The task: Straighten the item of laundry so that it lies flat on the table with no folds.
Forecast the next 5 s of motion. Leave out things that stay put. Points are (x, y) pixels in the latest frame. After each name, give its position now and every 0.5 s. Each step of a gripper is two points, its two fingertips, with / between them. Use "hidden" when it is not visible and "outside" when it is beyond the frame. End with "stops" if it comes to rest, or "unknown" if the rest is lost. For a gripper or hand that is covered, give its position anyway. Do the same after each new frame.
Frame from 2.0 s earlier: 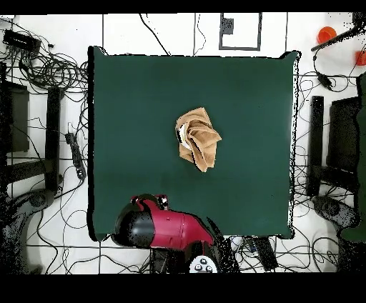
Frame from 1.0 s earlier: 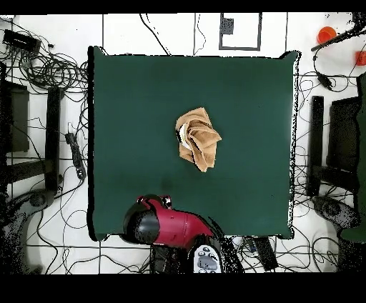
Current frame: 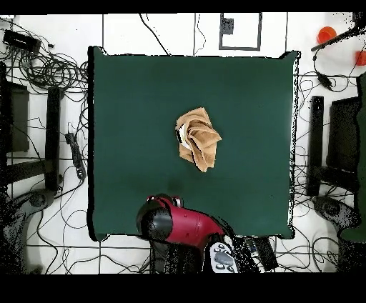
gripper: (163, 198)/(174, 199) (165, 196)/(176, 197) (166, 193)/(177, 194) (166, 189)/(178, 189) (167, 183)/(179, 184) (169, 179)/(180, 180) (169, 177)/(181, 177) (172, 175)/(183, 176) (174, 167)/(185, 168) (175, 164)/(186, 165) (176, 164)/(187, 165)

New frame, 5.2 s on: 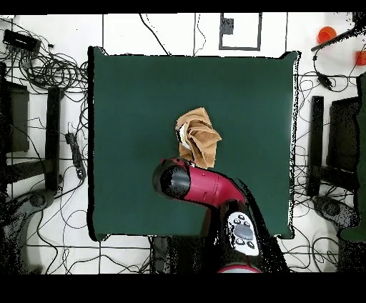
gripper: (176, 164)/(187, 165) (176, 164)/(187, 165) (177, 164)/(188, 165) (180, 160)/(191, 162) (185, 155)/(197, 156) (186, 152)/(197, 154) (187, 148)/(199, 149) (188, 144)/(199, 145) stops

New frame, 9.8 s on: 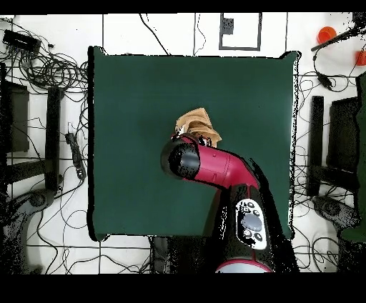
gripper: (188, 138)/(200, 140) (190, 136)/(202, 137) (192, 132)/(204, 133) (192, 132)/(203, 134) (191, 136)/(202, 137) (190, 138)/(201, 139) (190, 138)/(201, 139) (192, 140)/(192, 140) (192, 139)/(192, 139) (193, 138)/(193, 138) (200, 137)/(200, 137)

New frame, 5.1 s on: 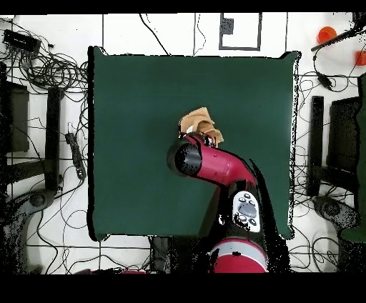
tan towel: (200, 138) (205, 139) (206, 140) (204, 140) (200, 140) (196, 141) (193, 141) (190, 141) (187, 141) stops
gripper: (203, 137)/(203, 137) (213, 138)/(213, 138) (212, 139)/(212, 139) (205, 134)/(205, 134) (197, 136)/(197, 136) (192, 138)/(192, 138) (188, 139)/(188, 139) (183, 140)/(183, 140) (176, 139)/(176, 139) (175, 138)/(175, 138) (174, 137)/(174, 137)

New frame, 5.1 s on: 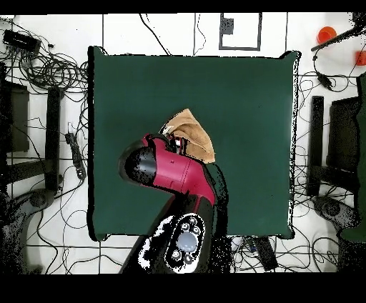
tan towel: (185, 140) (187, 141) (188, 143) (189, 144) (187, 145) (185, 146) (183, 145) (182, 144) (180, 145) (173, 146) (170, 144)
gripper: (174, 138)/(174, 138) (180, 139)/(180, 139) (185, 146)/(185, 146) (186, 147)/(186, 147) (184, 151)/(184, 151) (180, 152)/(180, 152) (179, 152)/(179, 152) (178, 151)/(178, 151) (175, 153)/(175, 153) (167, 155)/(167, 155) (163, 151)/(163, 151)

